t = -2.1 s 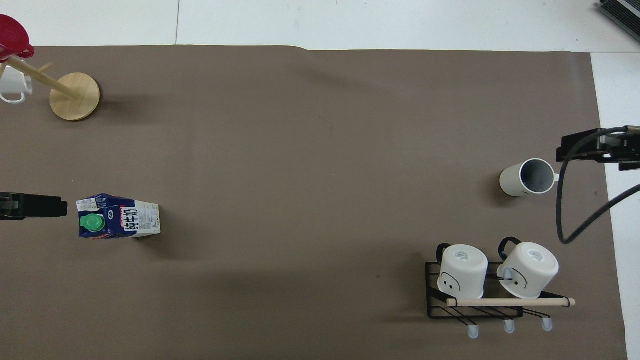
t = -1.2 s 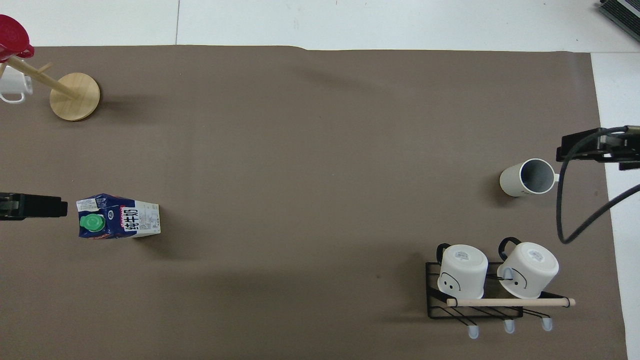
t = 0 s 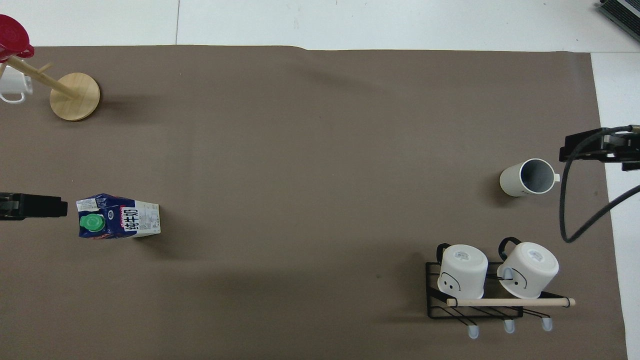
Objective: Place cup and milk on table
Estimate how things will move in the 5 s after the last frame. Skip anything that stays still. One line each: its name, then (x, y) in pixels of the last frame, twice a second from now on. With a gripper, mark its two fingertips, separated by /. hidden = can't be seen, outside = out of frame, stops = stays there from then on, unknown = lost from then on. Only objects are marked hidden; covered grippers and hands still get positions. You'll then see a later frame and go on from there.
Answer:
white cup with dark interior: (528, 178) (528, 178) (528, 178) (528, 178) (528, 178) (528, 178) (528, 178) (528, 178) (522, 175) (505, 172) (483, 170)
robot's left gripper: (60, 208)/(1, 209) (59, 208)/(1, 209) (59, 209)/(0, 210) (59, 211)/(0, 212) (59, 213)/(1, 214) (62, 223)/(4, 225) (63, 227)/(5, 229) (63, 229)/(6, 232) (74, 228)/(19, 230) (80, 225)/(26, 226) (79, 225)/(26, 226)
robot's right gripper: (625, 162)/(565, 154) (625, 162)/(565, 154) (624, 162)/(564, 154) (622, 157)/(563, 149) (585, 159)/(533, 152) (544, 164)/(501, 160) (540, 169)/(501, 166) (524, 173)/(493, 171) (506, 172)/(504, 172) (505, 174)/(503, 173) (472, 164)/(470, 164)

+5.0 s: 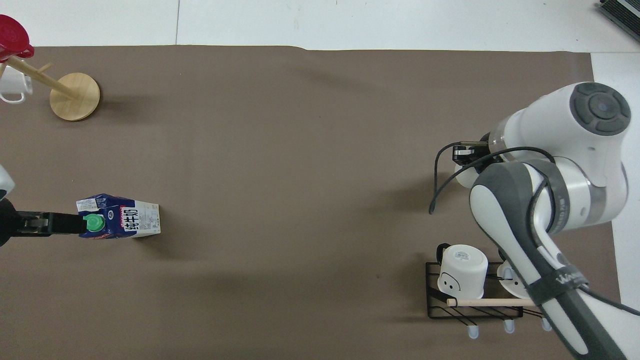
white cup with dark interior: (482, 170) hidden hidden hidden hidden hidden hidden hidden (280, 217) stops
robot's left gripper: (80, 225)/(26, 227) (87, 224)/(36, 226) (95, 221)/(45, 223) (99, 219)/(50, 221) (103, 217)/(56, 219) (107, 215)/(60, 218) (110, 213)/(65, 215) (113, 211)/(67, 213) (118, 210)/(74, 212) (112, 210)/(88, 211) (109, 208)/(87, 209)
robot's right gripper: (469, 164)/(466, 163) (401, 163)/(398, 163) (353, 183)/(350, 183) (310, 208)/(307, 207) (266, 216)/(263, 215) (269, 211)/(266, 210) (281, 213)/(253, 204) (306, 185)/(266, 166) (381, 167)/(336, 143) (512, 157)/(455, 138) (628, 198)/(561, 186)

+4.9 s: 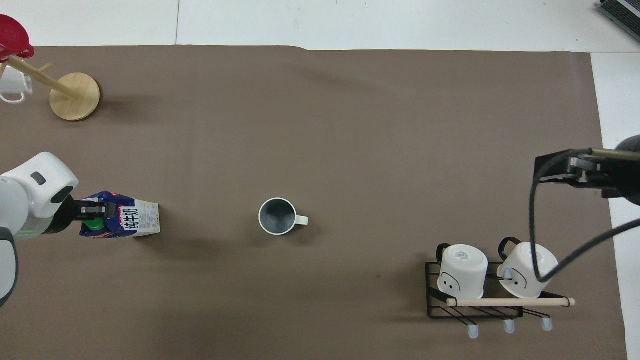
blue and white milk carton: (118, 215) (123, 209) (180, 215) (208, 216) (221, 218) (225, 218) stops
robot's left gripper: (110, 210)/(89, 211) (112, 202)/(91, 205) (173, 207)/(152, 211) (205, 207)/(184, 212) (216, 211)/(196, 215) (223, 210)/(203, 214) (226, 210)/(204, 215) (234, 207)/(192, 216) (208, 197)/(161, 209) (147, 196)/(94, 200) (84, 200)/(26, 200)
robot's right gripper: (606, 190)/(541, 178) outside/(584, 195) outside/(579, 185) stops

